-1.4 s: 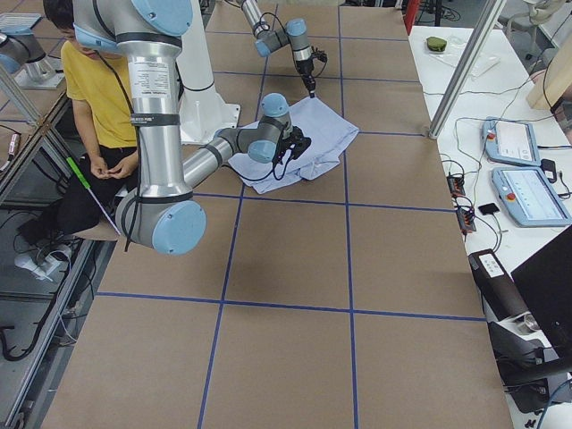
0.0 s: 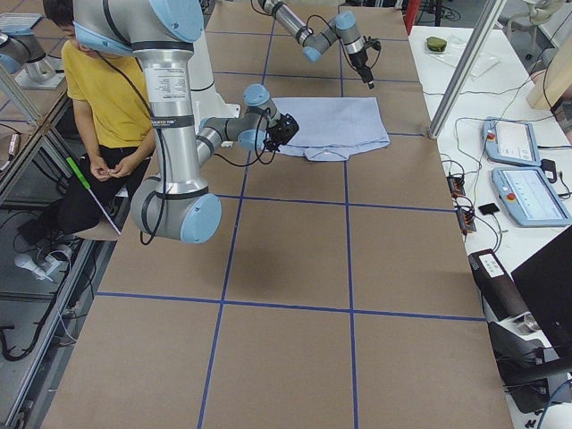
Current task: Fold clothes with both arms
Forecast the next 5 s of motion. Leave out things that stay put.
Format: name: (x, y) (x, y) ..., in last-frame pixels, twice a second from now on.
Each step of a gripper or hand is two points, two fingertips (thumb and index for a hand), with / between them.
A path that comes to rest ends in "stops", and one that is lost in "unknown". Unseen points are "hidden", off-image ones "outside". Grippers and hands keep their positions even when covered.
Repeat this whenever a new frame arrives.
robot's left gripper: (368, 85)/(373, 90) (360, 76)/(366, 80) (360, 75)/(365, 79) (360, 76)/(365, 80) (360, 76)/(365, 80) (360, 76)/(366, 80) (353, 75)/(360, 78) (307, 82)/(314, 82) (277, 92)/(284, 94) (268, 98)/(274, 99) (266, 100)/(271, 101)
robot's right gripper: (294, 135)/(280, 151) (278, 130)/(263, 144) (273, 130)/(257, 142) (275, 133)/(260, 144) (275, 135)/(261, 145) (271, 139)/(267, 141) (269, 136)/(268, 136) stops

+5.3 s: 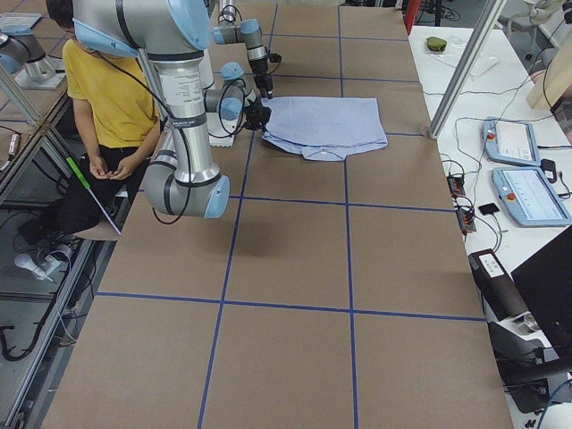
light blue shirt: (324, 126) (324, 126) (324, 126) (319, 124) (320, 123) (327, 124) (334, 125) (342, 125) (346, 124) stops
hand on the left: (107, 172)/(108, 177) (93, 124)/(91, 126) (79, 76)/(74, 75) (74, 63)/(68, 61) (73, 63)/(67, 61) (74, 63)/(68, 60) (74, 63)/(69, 60) (72, 61)/(65, 58) (82, 93)/(77, 92) (101, 148)/(100, 152) (107, 170)/(108, 176)
robot's left gripper: (265, 99)/(271, 100) (264, 99)/(269, 101) (264, 101)/(267, 102) (264, 93)/(264, 93) (266, 72)/(267, 72) (309, 71)/(309, 71) (333, 79)/(333, 79) (352, 88)/(353, 88) (368, 92)/(368, 92) (373, 81)/(381, 83) (375, 64)/(380, 67)
robot's right gripper: (266, 132)/(265, 133) (265, 132)/(265, 133) (265, 132)/(265, 133) (265, 125)/(264, 126) (266, 111)/(265, 112) (305, 106)/(304, 106) (343, 112)/(343, 112) (364, 124)/(364, 124) (379, 124)/(373, 130) (390, 118)/(376, 132) (394, 141)/(384, 157)

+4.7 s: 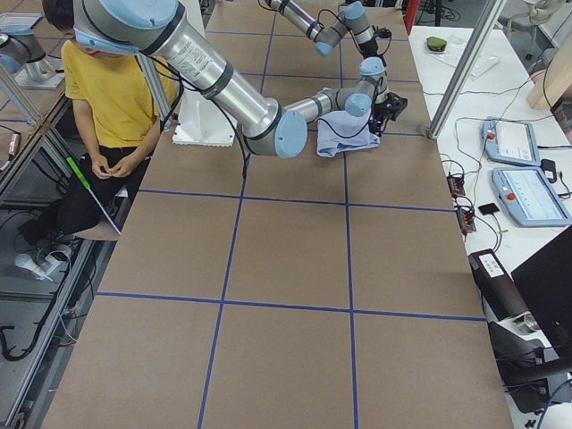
robot's left gripper: (376, 75)/(384, 77) (374, 49)/(376, 54) (368, 20)/(364, 26) outside/(353, 5) outside stops
robot's right gripper: (392, 122)/(379, 136) (395, 157)/(388, 174) (396, 194)/(395, 217) (377, 238)/(379, 266) (372, 245)/(376, 273) (366, 245)/(369, 274) (353, 246)/(356, 275) (344, 251)/(346, 282) stops

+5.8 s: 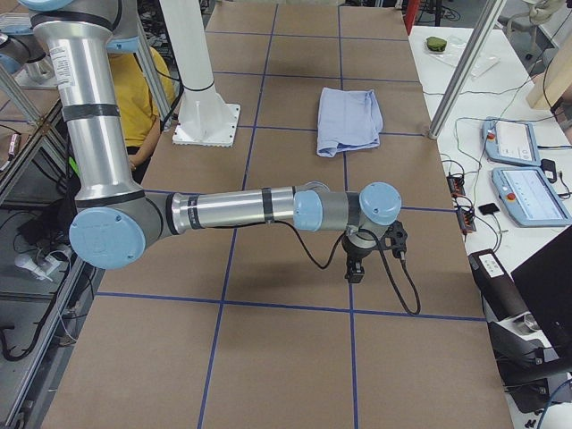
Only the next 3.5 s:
hand on the right: (119, 162)/(121, 169) (117, 159)/(119, 167) (116, 150)/(118, 157) outside outside outside outside outside

